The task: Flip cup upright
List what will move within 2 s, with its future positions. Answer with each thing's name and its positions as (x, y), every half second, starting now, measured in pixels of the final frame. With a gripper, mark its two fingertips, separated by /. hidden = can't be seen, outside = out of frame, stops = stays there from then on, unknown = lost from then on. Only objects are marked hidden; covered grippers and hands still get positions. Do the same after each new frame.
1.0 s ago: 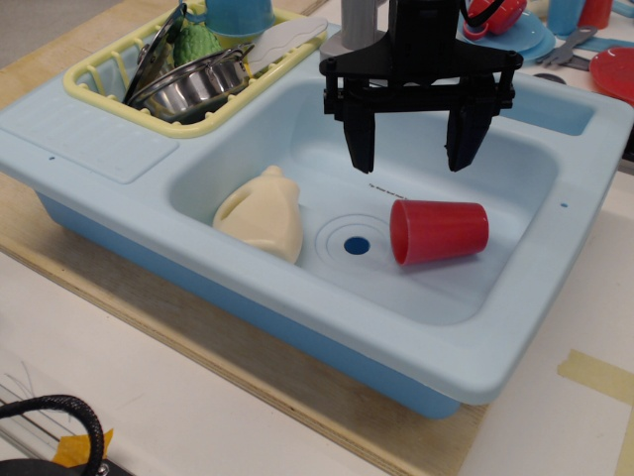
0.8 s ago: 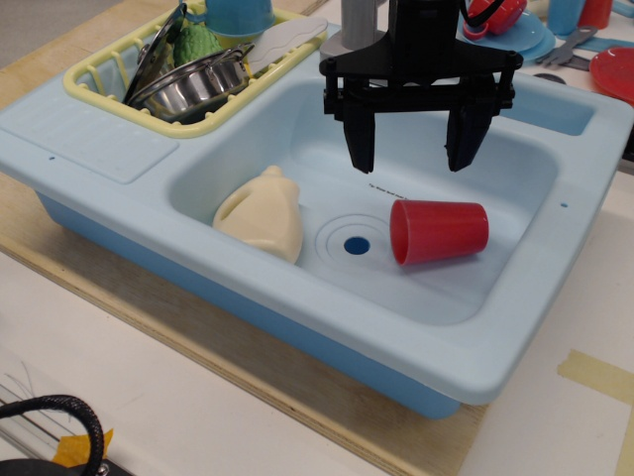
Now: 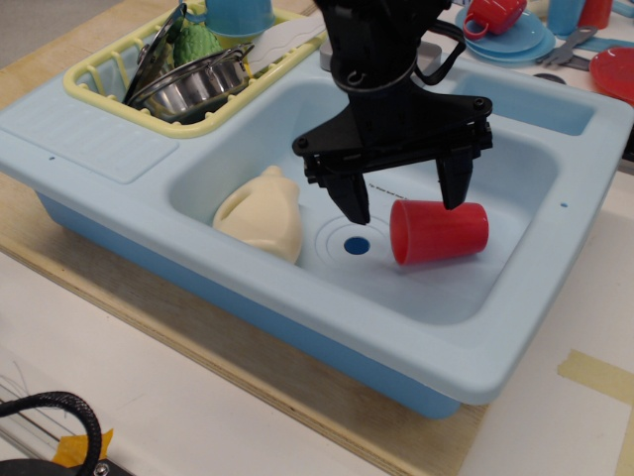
red plastic cup: (437, 231) (437, 231) (440, 230) (454, 222) (463, 217)
black robot gripper: (362, 223)/(452, 208) (373, 237)/(457, 215) (395, 232)/(474, 207) (419, 225)/(477, 211) (434, 220)/(479, 213)

